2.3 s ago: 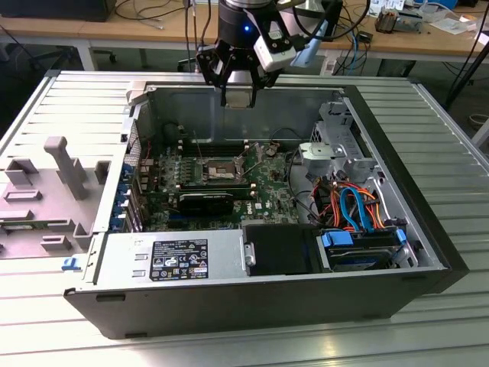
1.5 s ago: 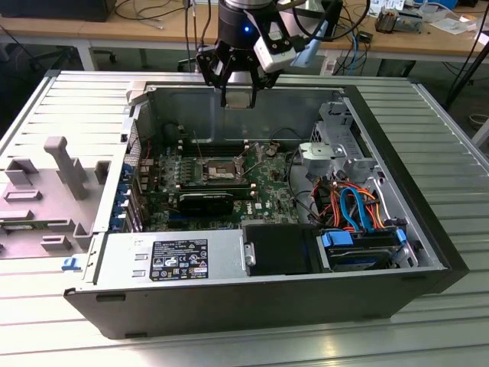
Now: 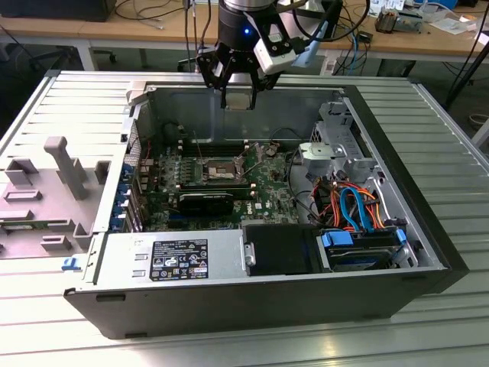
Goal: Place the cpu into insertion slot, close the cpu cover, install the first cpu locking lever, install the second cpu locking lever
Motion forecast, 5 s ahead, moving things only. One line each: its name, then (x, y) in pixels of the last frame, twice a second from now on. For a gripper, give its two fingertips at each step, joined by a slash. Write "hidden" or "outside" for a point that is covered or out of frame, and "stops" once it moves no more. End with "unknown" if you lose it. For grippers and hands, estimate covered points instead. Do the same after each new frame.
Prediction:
silver CPU chip: (238, 102) (238, 102) (238, 102) (238, 103) (238, 104) (238, 106) (238, 108) (238, 110) (238, 111) stops
gripper: (250, 107)/(225, 106) (250, 107)/(225, 107) (250, 108)/(225, 107) (250, 108)/(225, 107) (250, 109)/(225, 108) (250, 110)/(225, 109) (250, 115)/(225, 115) (250, 116)/(225, 115) stops

